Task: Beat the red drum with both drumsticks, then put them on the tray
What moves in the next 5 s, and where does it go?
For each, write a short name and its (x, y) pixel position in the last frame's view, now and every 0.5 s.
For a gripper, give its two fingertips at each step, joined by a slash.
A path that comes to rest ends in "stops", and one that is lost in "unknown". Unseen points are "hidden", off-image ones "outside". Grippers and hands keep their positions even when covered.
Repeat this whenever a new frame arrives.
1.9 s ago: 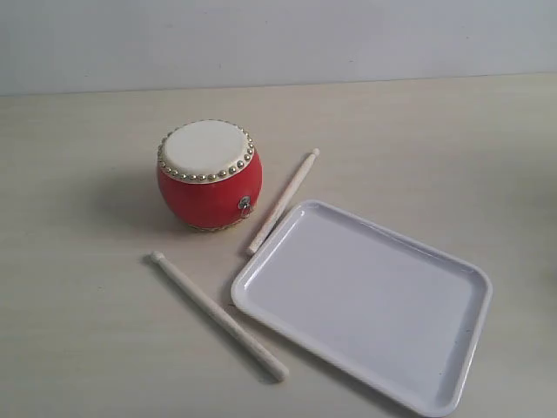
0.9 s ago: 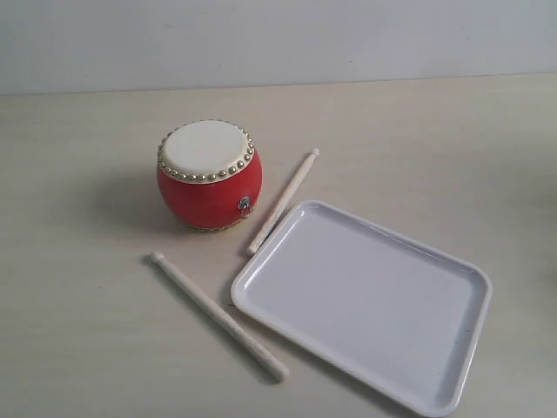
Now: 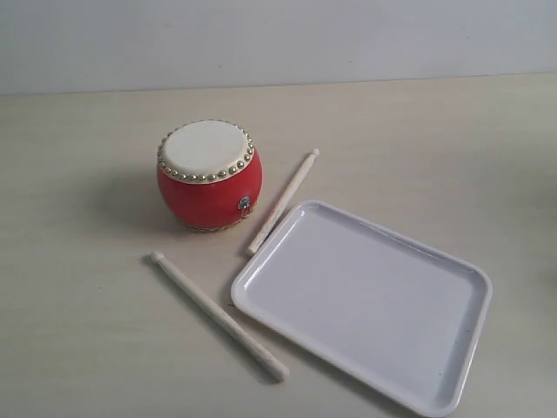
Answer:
robot's left gripper: outside outside outside outside outside outside (267, 91)/(267, 91) (305, 153)/(313, 156) (311, 162)/(329, 168) (302, 166)/(319, 173) (304, 167)/(322, 174)

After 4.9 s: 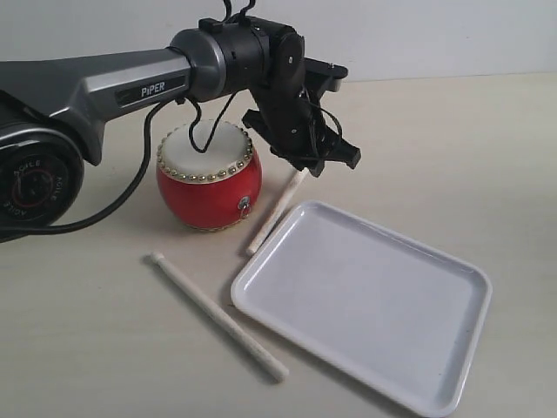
wooden drumstick: (283, 202) (283, 202) (283, 202) (283, 202) (283, 203) (290, 170) (303, 115) (310, 88) (308, 98) (192, 188) (165, 187)
robot's left gripper: (304, 167)/(321, 173) (305, 160)/(334, 171) (305, 152)/(333, 165) (304, 160)/(332, 173) (308, 166)/(324, 174) (311, 168)/(321, 173) (335, 62)/(348, 66) (375, 8)/(391, 10) (368, 35)/(386, 37) (250, 80)/(267, 82) (131, 132)/(146, 133)

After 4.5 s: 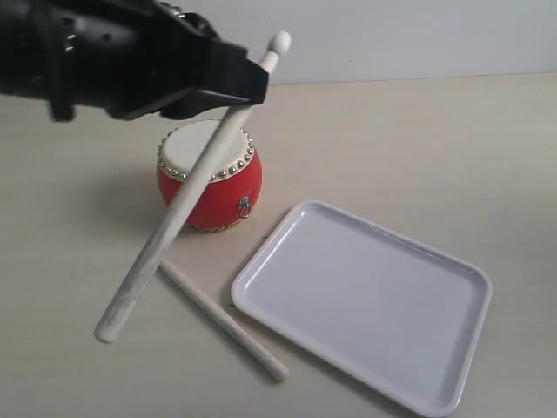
wooden drumstick: (192, 188) (165, 187) (138, 186) (111, 185) (118, 206) (121, 214) (124, 216) (124, 211) (124, 207) (125, 206) (150, 175)
robot's left gripper: (250, 80)/(267, 82) (131, 132)/(146, 133) (99, 90)/(115, 88) (111, 84)/(127, 81) (123, 102)/(138, 98) (126, 109)/(141, 104) (126, 109)/(141, 104) (125, 108)/(140, 102) (122, 103)/(137, 97) (122, 103)/(137, 97) (116, 98)/(132, 92)
robot's right gripper: outside outside outside (502, 227)/(503, 227) (397, 251)/(403, 254) (252, 200)/(284, 200) (127, 189)/(175, 195) (103, 196)/(152, 206) (99, 200)/(146, 209) (78, 235)/(129, 232) (94, 220)/(109, 219)

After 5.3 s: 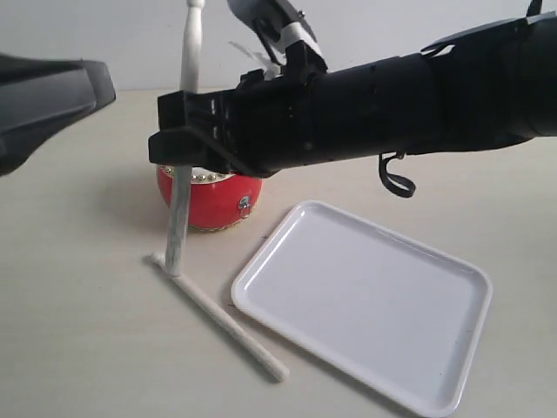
wooden drumstick: (184, 132) (174, 136) (164, 139) (147, 165) (143, 173) (144, 170) (139, 159) (64, 123) (0, 118) hidden hidden
robot's left gripper: (66, 91)/(113, 79) (94, 285)/(135, 301) (104, 245)/(145, 255) (148, 265)/(188, 277) (160, 280)/(196, 293) (165, 270)/(177, 273) (163, 260)/(174, 262) (100, 208)/(111, 207) (30, 206)/(42, 202) (16, 194)/(28, 191) (11, 190)/(24, 187)
robot's right gripper: (149, 153)/(163, 155) (133, 148)/(147, 152) (121, 152)/(135, 156) (100, 178)/(115, 181) (102, 184)/(117, 188) (103, 185)/(118, 189) (83, 160)/(134, 173) (173, 182)/(230, 170) outside/(276, 371) (245, 413)/(266, 356) (215, 402)/(255, 353)

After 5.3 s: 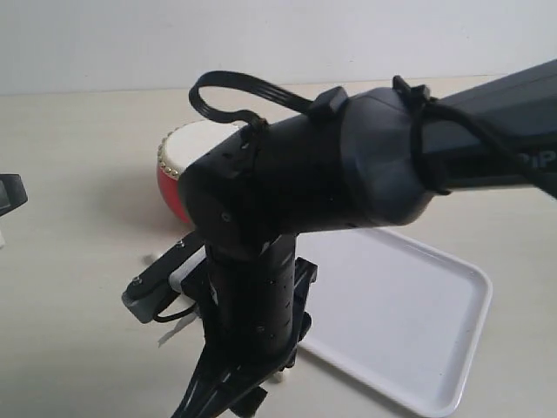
wooden drumstick: hidden hidden (0, 122) (0, 122) (0, 122) (0, 122) (0, 122) (0, 122) (0, 94) (73, 177) (83, 146)
wooden drumstick: (220, 316) (220, 316) (220, 316) (220, 316) (221, 317) (214, 323) (216, 321) (205, 332) (331, 142) (300, 163) (264, 144)
robot's left gripper: (11, 189)/(23, 186) (17, 195)/(29, 193) (22, 201)/(34, 198) (22, 201)/(34, 198) (22, 201)/(34, 198) (22, 201)/(34, 198) (22, 201)/(34, 198) (22, 201)/(34, 198) (4, 181)/(18, 182) (38, 239)/(51, 243) (59, 210)/(73, 213)
robot's right gripper: outside/(272, 370) (228, 398)/(260, 352) (234, 389)/(264, 344) (239, 397)/(269, 352) (241, 400)/(271, 355) (242, 399)/(272, 355) (246, 400)/(272, 363) (255, 390)/(266, 375) (370, 214)/(384, 203) (337, 222)/(351, 214) (292, 205)/(307, 200)

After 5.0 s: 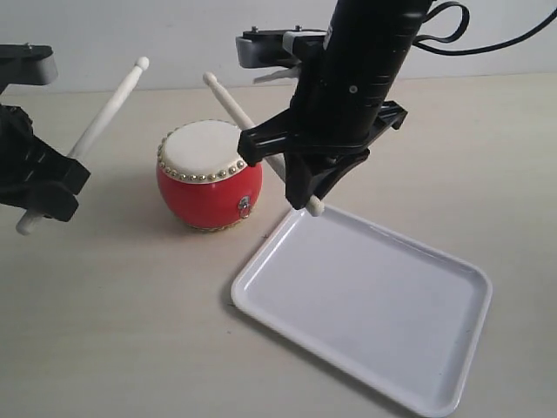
wooden drumstick: (83, 146) (86, 140) (90, 133) (86, 118) (114, 210) (91, 136) (117, 177) (126, 193) (98, 132) (83, 94) (130, 201)
wooden drumstick: (264, 144) (268, 157) (272, 171) (273, 174) (270, 80) (270, 182) (245, 70) (261, 62) (269, 157) (270, 187) (276, 66)
robot's left gripper: (59, 210)/(73, 213) (61, 208)/(74, 212) (89, 286)/(101, 292) (58, 189)/(71, 195) (94, 304)/(105, 309) (74, 225)/(86, 230) (98, 282)/(109, 287) (103, 259)/(114, 264) (66, 186)/(77, 191) (76, 197)/(88, 203) (109, 305)/(119, 309)
robot's right gripper: (292, 205)/(307, 200) (302, 255)/(315, 250) (286, 156)/(302, 151) (307, 270)/(321, 265) (282, 123)/(298, 118) (296, 278)/(310, 273) (255, 116)/(272, 113) (268, 155)/(283, 150) (281, 251)/(295, 247) (301, 287)/(315, 281) (278, 108)/(295, 104)

